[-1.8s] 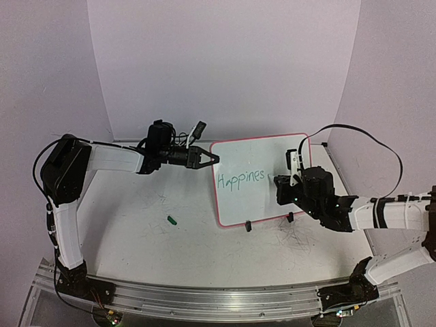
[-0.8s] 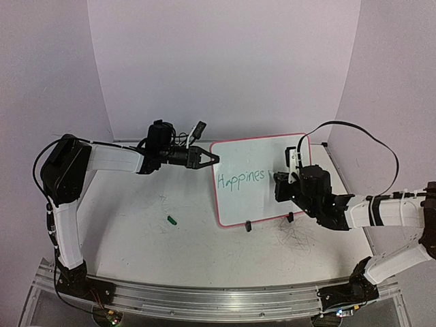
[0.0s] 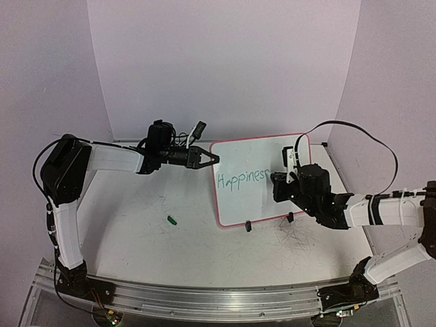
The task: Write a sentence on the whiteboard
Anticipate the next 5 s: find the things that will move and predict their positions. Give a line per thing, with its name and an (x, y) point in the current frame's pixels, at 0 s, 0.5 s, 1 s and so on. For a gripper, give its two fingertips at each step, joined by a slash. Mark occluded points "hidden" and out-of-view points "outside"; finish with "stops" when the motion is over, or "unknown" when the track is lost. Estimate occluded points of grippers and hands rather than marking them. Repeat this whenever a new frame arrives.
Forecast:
white marker with green tip: (270, 176) (273, 178) (273, 180) (273, 180) (272, 179) (271, 179) (271, 176) (271, 177) (272, 177) (275, 175) (280, 168)
right gripper: (270, 178)/(273, 174) (274, 180)/(277, 176) (274, 182)/(277, 178) (273, 181)/(276, 178) (272, 181)/(275, 178) (272, 180)/(275, 177) (272, 178)/(275, 174) (271, 179)/(274, 175) (273, 179)/(275, 176) (276, 177)/(279, 173) (281, 171)/(284, 168)

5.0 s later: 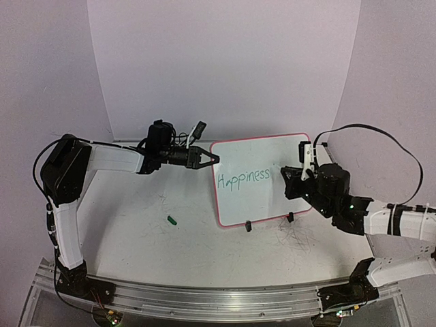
white marker with green tip: (279, 168) (283, 172) (282, 177) (287, 173) (280, 171) (279, 169) (279, 169) (280, 170) (279, 173) (279, 174) (279, 179)
right gripper: (281, 171)/(283, 168) (284, 174)/(287, 171) (283, 179)/(285, 176) (287, 175)/(290, 172) (282, 173)/(284, 170) (280, 170)/(283, 167) (281, 171)/(283, 167) (281, 172)/(284, 169) (280, 174)/(283, 171) (281, 176)/(283, 172) (280, 181)/(283, 177)

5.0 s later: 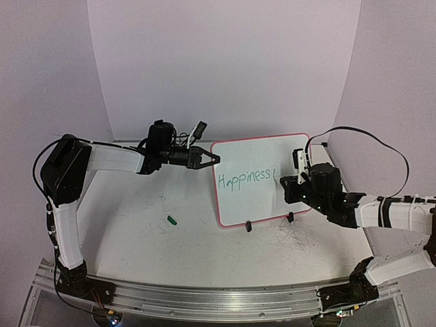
white marker with green tip: (279, 180) (281, 173) (281, 172) (281, 173) (282, 175) (282, 177) (282, 173) (283, 173) (285, 176) (293, 169) (294, 170)
right gripper: (280, 181)/(283, 178) (282, 175)/(285, 172) (282, 173)/(285, 170) (282, 174)/(284, 171) (282, 177)/(285, 174) (283, 179)/(285, 176) (283, 174)/(286, 171) (284, 175)/(287, 172) (286, 178)/(289, 175) (294, 171)/(297, 168) (295, 172)/(298, 169)

